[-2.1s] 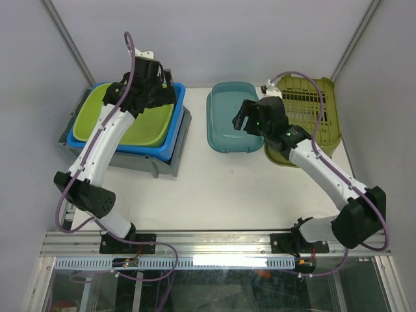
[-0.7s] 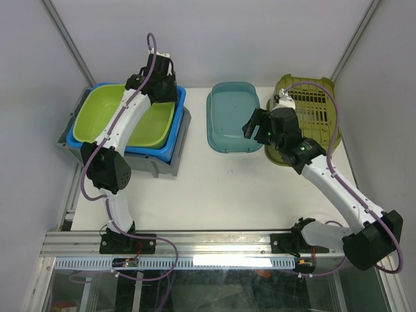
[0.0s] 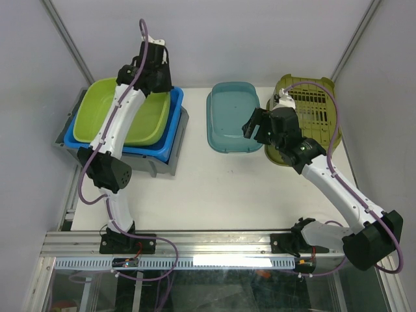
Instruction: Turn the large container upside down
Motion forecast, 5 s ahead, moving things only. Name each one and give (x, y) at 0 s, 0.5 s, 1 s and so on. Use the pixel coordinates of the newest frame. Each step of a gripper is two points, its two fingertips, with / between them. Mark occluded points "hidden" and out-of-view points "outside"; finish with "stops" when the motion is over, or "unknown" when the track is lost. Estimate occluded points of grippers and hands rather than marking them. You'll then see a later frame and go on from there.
lime green tub: (122, 112) (129, 80) (145, 64) (187, 91) (240, 148) (234, 170) (238, 178) (245, 184) (251, 191) (251, 196) (251, 196)
robot's left gripper: (169, 88)/(169, 88) (152, 45)/(153, 45) (144, 30)/(144, 30) (181, 64)/(181, 64) (239, 116)/(239, 116) (230, 133)/(230, 133) (206, 138)/(206, 137) (214, 143)/(214, 143) (210, 157)/(225, 146) (213, 163)/(234, 161) (216, 190)/(237, 192)
robot's right gripper: (244, 127)/(262, 131) (246, 127)/(264, 132) (258, 123)/(276, 128) (321, 101)/(344, 115) (341, 101)/(366, 117) (331, 100)/(357, 115) (324, 103)/(349, 117) (313, 105)/(338, 117) (287, 120)/(311, 127) (271, 138)/(295, 145) (278, 174)/(298, 189)

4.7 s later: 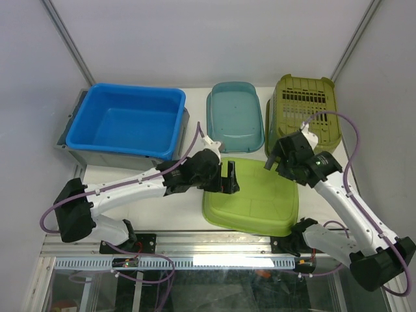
lime green tub: (251, 196) (251, 196) (259, 189) (261, 184) (261, 184) (291, 187) stops
blue tub: (126, 122) (126, 122) (126, 122) (126, 122) (126, 122) (126, 122) (126, 122) (125, 122) (135, 112) (159, 96) (196, 91)
large gray crate: (124, 135) (124, 135) (124, 135) (124, 135) (124, 135) (124, 135) (124, 135) (124, 135) (132, 135) (145, 135) (147, 136)
olive slotted basket: (303, 122) (303, 122) (304, 116) (304, 111) stops
robot's left gripper: (216, 185)/(238, 187) (224, 189)/(244, 191) (240, 178)/(260, 181) (238, 177)/(258, 181) (217, 186)/(238, 187) (248, 171)/(268, 177) (176, 111)/(201, 108) (166, 125)/(181, 126) (172, 117)/(174, 117) (167, 68)/(171, 68) (176, 68)/(178, 68)
robot's right gripper: (270, 166)/(292, 176) (279, 181)/(299, 196) (289, 171)/(306, 188) (292, 159)/(309, 176) (303, 143)/(322, 160) (302, 135)/(324, 149) (283, 134)/(304, 145) (283, 134)/(303, 144) (283, 134)/(303, 144) (279, 137)/(298, 148) (272, 146)/(290, 156)

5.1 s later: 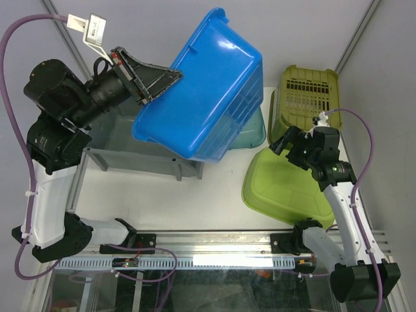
lime green tub: (291, 187) (293, 187) (303, 187) (313, 188) stops
blue tub: (202, 90) (189, 94) (182, 88) (206, 101) (225, 123) (222, 143) (214, 149) (213, 153) (217, 168) (223, 174) (223, 176)
large gray crate: (147, 136) (147, 136) (147, 136) (147, 136) (146, 136) (144, 133) (144, 131) (145, 130) (146, 128) stops
robot's left gripper: (179, 70)/(180, 70) (161, 75)/(163, 75) (161, 73)/(162, 72) (190, 77)/(191, 76) (220, 91)/(220, 89) (217, 105)/(217, 103) (214, 111)/(215, 109) (214, 108)/(214, 107) (216, 112)/(218, 98) (170, 89)/(183, 79) (133, 128)/(156, 129)
robot's right gripper: (270, 146)/(289, 156) (226, 171)/(244, 173) (242, 170)/(263, 175) (278, 147)/(301, 159) (319, 135)/(341, 153) (279, 123)/(307, 121) (249, 106)/(266, 98) (253, 115)/(253, 109) (256, 114)/(256, 114) (262, 122)/(263, 122) (268, 133)/(268, 133)

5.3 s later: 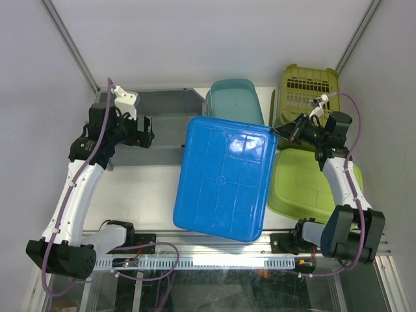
blue tub: (224, 178) (226, 177) (226, 180) (225, 177) (224, 176) (215, 176) (210, 189) (213, 193) stops
large gray crate: (149, 127) (148, 124) (145, 122) (142, 123) (139, 125) (135, 129) (139, 99) (147, 93) (146, 93) (142, 105) (137, 117)
robot's left gripper: (130, 130)/(154, 135) (136, 133)/(158, 144) (139, 135)/(159, 148) (145, 137)/(151, 141) (149, 138)/(154, 141) (155, 125)/(158, 126) (153, 92)/(156, 92) (155, 92)/(159, 92) (132, 72)/(132, 70) (127, 92)/(126, 90) (124, 99)/(123, 97)
robot's right gripper: (272, 129)/(272, 130) (280, 134)/(280, 134) (283, 141)/(284, 142) (282, 141)/(283, 141) (281, 139)/(281, 139) (271, 140)/(271, 140) (266, 145)/(277, 152) (268, 130)/(281, 135) (263, 130)/(276, 135) (233, 132)/(244, 134) (165, 130)/(173, 132)

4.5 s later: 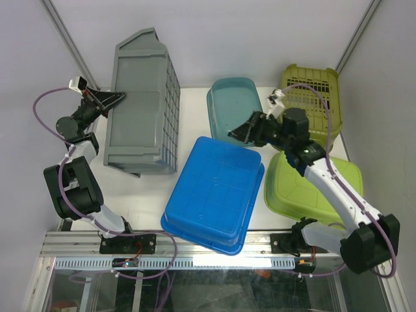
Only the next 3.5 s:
large gray crate: (142, 106) (137, 118) (132, 124) (129, 124) (138, 127) (146, 144) stops
robot's left gripper: (126, 93)/(125, 92) (124, 99)/(122, 97) (115, 104)/(113, 101) (119, 117)/(106, 102) (113, 118)/(117, 103) (104, 124)/(117, 109) (118, 98)/(140, 90) (109, 121)/(133, 116)
robot's right gripper: (229, 133)/(239, 135) (160, 130)/(167, 132) (143, 124)/(146, 125) (133, 119)/(133, 119) (125, 126)/(125, 126) (127, 141)/(128, 141) (149, 123)/(171, 119) (255, 125)/(282, 128)

